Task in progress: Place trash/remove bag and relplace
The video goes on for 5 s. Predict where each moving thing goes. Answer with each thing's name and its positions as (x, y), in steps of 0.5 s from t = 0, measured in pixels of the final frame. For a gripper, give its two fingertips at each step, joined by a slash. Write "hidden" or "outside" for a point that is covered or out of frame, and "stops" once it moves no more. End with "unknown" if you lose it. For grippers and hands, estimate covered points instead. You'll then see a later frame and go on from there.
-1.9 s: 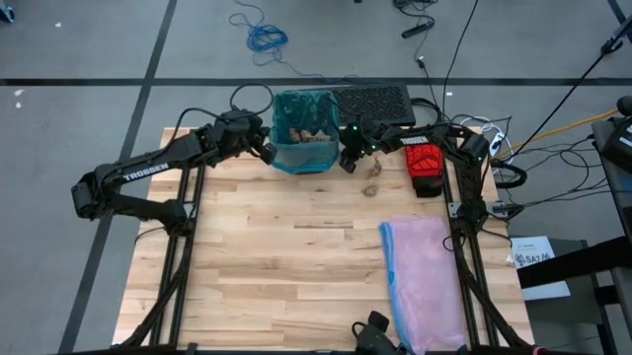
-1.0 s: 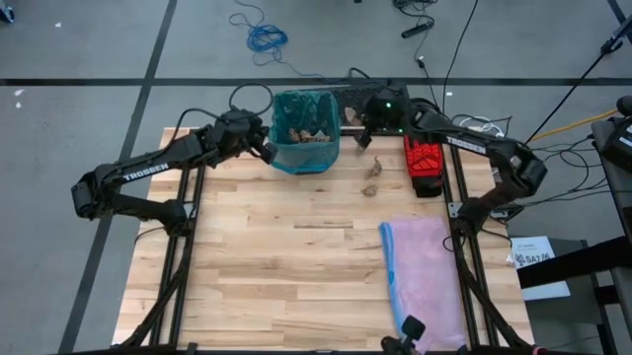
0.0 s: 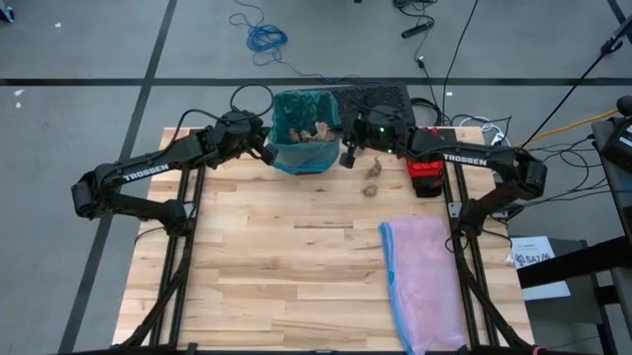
crumpled brown paper scrap: (360, 148) (360, 148) (360, 148) (360, 148) (360, 149) (359, 135) (358, 116) (357, 97) (330, 98) (319, 119) (321, 132)
robot's right gripper: (329, 129)/(329, 129) (324, 122)/(326, 118) (337, 120)/(342, 110) (365, 144)/(368, 137) (358, 154)/(363, 145) (356, 151)/(362, 143) (359, 140)/(359, 140) (359, 103)/(359, 103) (328, 99)/(328, 98) (309, 114)/(318, 97) (351, 146)/(354, 127)

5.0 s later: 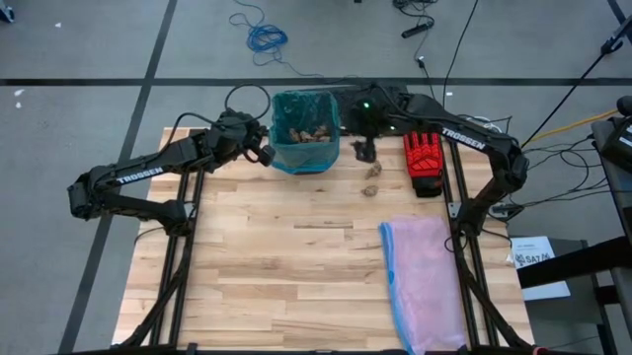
crumpled brown paper scrap: (374, 169) (374, 169) (374, 169) (374, 169) hidden hidden hidden (340, 113) (315, 107) (298, 119) (289, 135)
robot's right gripper: (351, 146)/(354, 127) (372, 178)/(373, 162) (372, 179)/(374, 164) (374, 175)/(378, 161) (374, 178)/(377, 171) (378, 166)/(379, 165) (358, 134)/(358, 134) (334, 112)/(334, 112) (308, 107)/(308, 107) (301, 110)/(304, 100) (311, 119)/(312, 103)

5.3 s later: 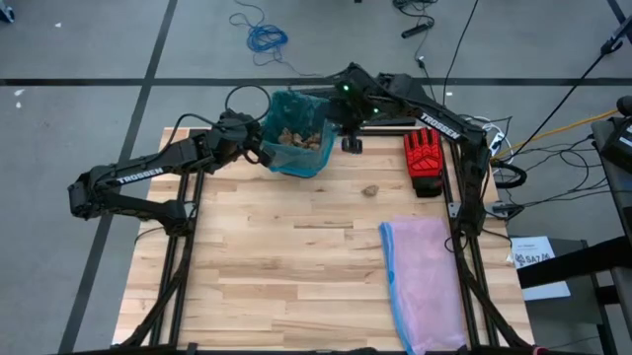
crumpled brown paper scrap: (369, 190) (369, 190) (369, 190) (369, 190) (369, 190) (369, 190) hidden hidden (338, 177) (326, 166) (311, 151)
robot's right gripper: (334, 132)/(334, 128) (324, 123)/(324, 123) (322, 125)/(322, 125) (354, 109)/(354, 109) (365, 142)/(365, 142) (369, 179)/(370, 175) (366, 199)/(369, 185) (369, 197)/(369, 196) (344, 186)/(344, 186) (314, 135)/(314, 135) (301, 134)/(304, 124)

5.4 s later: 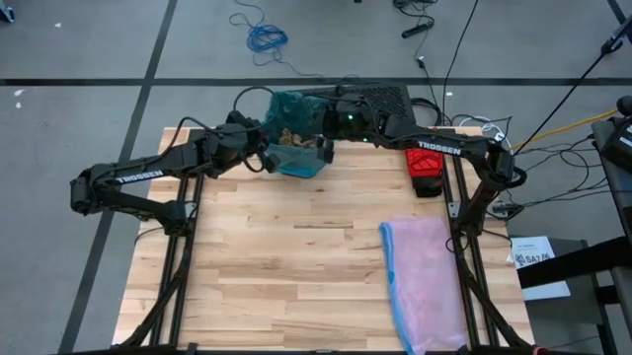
crumpled brown paper scrap: (312, 145) (312, 145) (312, 145) hidden hidden hidden (330, 192) (326, 193) (322, 194) stops
crumpled brown paper scrap: (314, 138) hidden hidden hidden hidden hidden (331, 183) (327, 184) (323, 185) stops
crumpled brown paper scrap: (286, 137) (286, 137) (286, 137) (291, 140) (298, 160) (305, 179) (307, 192) (303, 194) (299, 195) stops
crumpled brown paper scrap: (299, 139) (299, 141) (299, 141) (302, 143) (308, 163) (314, 183) (317, 195) (313, 196) stops
small grey trash bin: (298, 135) (298, 135) (298, 135) (303, 136) (310, 154) (317, 173) (319, 184) (314, 184) (309, 185) stops
blue plastic trash bag: (298, 134) (298, 134) (298, 134) (303, 135) (310, 154) (317, 172) (319, 184) (314, 184) (309, 185) stops
robot's left gripper: (275, 129)/(275, 129) (275, 129)/(275, 129) (275, 128)/(275, 128) (275, 129)/(275, 129) (275, 128)/(275, 128) (275, 127)/(275, 127) (275, 130)/(275, 130) (268, 145)/(268, 145) (267, 174)/(267, 174) (280, 233)/(280, 233) (283, 240)/(283, 240)
robot's right gripper: (305, 136)/(309, 120) (311, 158)/(311, 142) (312, 157)/(312, 146) (314, 163)/(314, 157) (328, 171)/(328, 171) (344, 180)/(344, 180) (345, 210)/(345, 210) (337, 206)/(336, 201) (330, 204)/(327, 189) (344, 208)/(342, 193) (354, 224)/(352, 208)

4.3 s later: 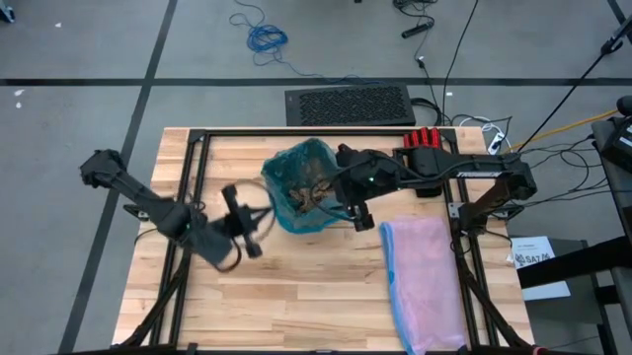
crumpled brown paper scrap: (319, 195) (320, 195) (321, 194) (322, 194) (322, 192) (323, 187) (322, 186) (322, 186) (319, 209) (318, 217) hidden
crumpled brown paper scrap: (321, 185) (321, 185) (322, 185) (322, 184) (322, 182) (323, 177) (322, 177) (322, 177) (320, 201) (320, 209) (320, 208)
crumpled brown paper scrap: (296, 196) (297, 196) (297, 196) (297, 196) (298, 193) (299, 189) (300, 189) (302, 189) (297, 206) (297, 210) hidden
crumpled brown paper scrap: (307, 196) (308, 196) (309, 196) (309, 196) (309, 193) (310, 189) (310, 188) (311, 188) (308, 207) (307, 213) hidden
small grey trash bin: (306, 185) (307, 185) (308, 185) (308, 185) (309, 184) (309, 181) (307, 181) (307, 180) (302, 197) (300, 203) (301, 203)
blue plastic trash bag: (306, 185) (307, 185) (308, 185) (308, 185) (309, 184) (309, 181) (307, 181) (307, 180) (301, 196) stops
robot's left gripper: (275, 208)/(275, 208) (282, 245)/(282, 245) (285, 235)/(285, 235) (287, 229)/(290, 236) (287, 221)/(291, 228) (284, 227)/(284, 227) (283, 218)/(283, 218) (280, 213)/(280, 213) (275, 212)/(275, 212) (271, 203)/(271, 203) (263, 175)/(263, 175)
robot's right gripper: (331, 210)/(327, 194) (354, 222)/(352, 206) (354, 225)/(352, 209) (354, 225)/(352, 209) (354, 225)/(352, 209) (362, 199)/(362, 190) (358, 161)/(358, 161) (346, 172)/(346, 172) (336, 217)/(336, 217) (339, 228)/(339, 228) (340, 228)/(340, 228)

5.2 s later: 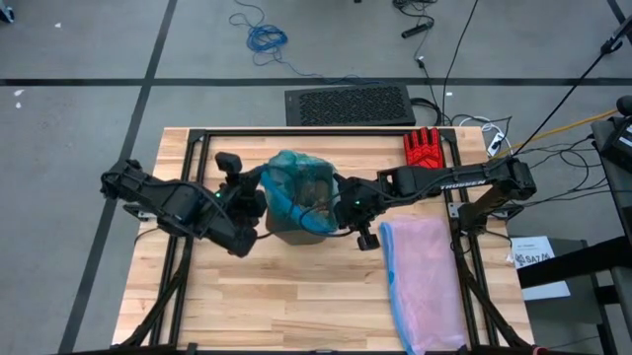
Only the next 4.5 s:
robot's left gripper: (263, 169)/(263, 169) (261, 161)/(264, 173) (261, 162)/(264, 172) (262, 168)/(263, 169) (262, 168)/(263, 169) (262, 168)/(263, 169) (263, 174)/(263, 174) (263, 185)/(263, 185) (263, 192)/(264, 192) (263, 195)/(263, 196)
robot's right gripper: (340, 228)/(340, 228) (342, 228)/(342, 228) (353, 229)/(353, 229) (346, 236)/(346, 235) (338, 238)/(341, 227) (334, 225)/(335, 223) (328, 235)/(328, 235) (317, 200)/(317, 200) (325, 186)/(325, 184) (352, 209)/(351, 191)

